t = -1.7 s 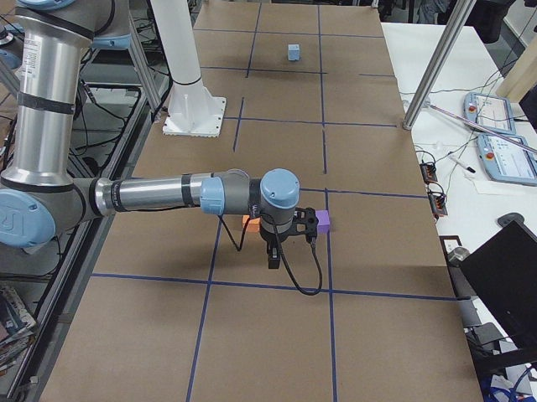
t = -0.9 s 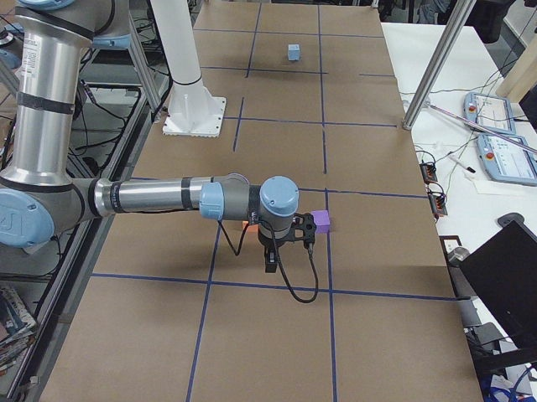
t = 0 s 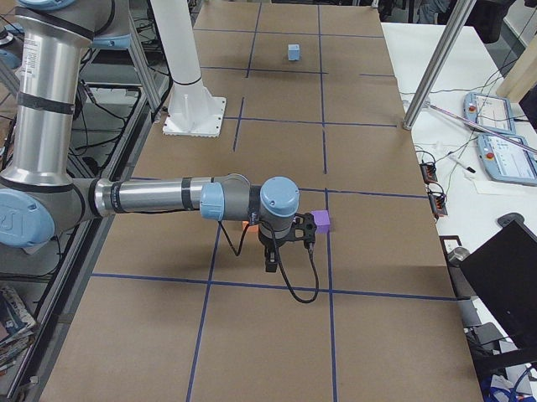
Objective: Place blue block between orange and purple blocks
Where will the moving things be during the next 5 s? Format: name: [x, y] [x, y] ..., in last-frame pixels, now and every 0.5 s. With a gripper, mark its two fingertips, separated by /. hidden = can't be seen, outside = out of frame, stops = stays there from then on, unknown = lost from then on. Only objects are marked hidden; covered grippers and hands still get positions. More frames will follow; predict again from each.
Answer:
light blue block: [294, 52] [294, 52] [294, 52] [294, 52] [296, 54] [299, 71] [296, 93] [293, 115] stops
robot's left gripper: outside/[288, 4] [289, 22]/[289, 28] [292, 41]/[293, 49] [292, 48]/[292, 57] [294, 55]/[294, 61] [298, 74]/[298, 79] [292, 106]/[291, 113] [293, 119]/[291, 127] [295, 117]/[293, 127] [300, 102]/[298, 112] [296, 74]/[293, 83]
robot's right gripper: [271, 237]/[271, 265] [271, 235]/[272, 263] [270, 234]/[272, 262] [270, 234]/[271, 262] [271, 233]/[272, 260] [271, 231]/[273, 259] [270, 230]/[272, 258] [270, 228]/[274, 254] [271, 225]/[276, 252] [281, 204]/[286, 229] [298, 147]/[299, 168]

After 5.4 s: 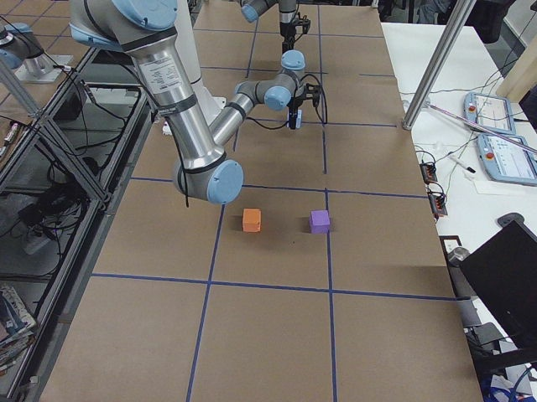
light blue block: [294, 118] [294, 118] [294, 118] [295, 124] [297, 133] [298, 149] [297, 178] [295, 196] [292, 211] [291, 219] [291, 219]
robot's left gripper: [291, 57]/[287, 66] [286, 48]/[283, 56] stops
robot's right gripper: [295, 114]/[293, 131] [299, 104]/[298, 117] [294, 112]/[294, 124] [293, 118]/[293, 128] [300, 120]/[299, 129] [299, 152]/[299, 162] [294, 192]/[295, 203] [287, 208]/[287, 220] [288, 216]/[288, 227] stops

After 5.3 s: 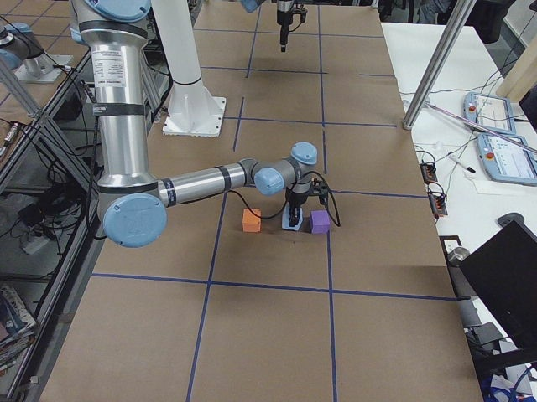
robot's left gripper: [285, 47]/[283, 54] [285, 47]/[283, 54] [285, 46]/[283, 54] [295, 28]/[289, 36] [305, 3]/[299, 9] outside/[299, 3] outside/[301, 2] outside/[298, 3] stops
robot's right gripper: [292, 215]/[292, 227] [292, 208]/[292, 226] [297, 204]/[297, 225] [297, 238]/[298, 265] [290, 255]/[293, 285] [287, 253]/[291, 282] [289, 249]/[293, 278] [289, 248]/[294, 277] [289, 245]/[294, 273] stops

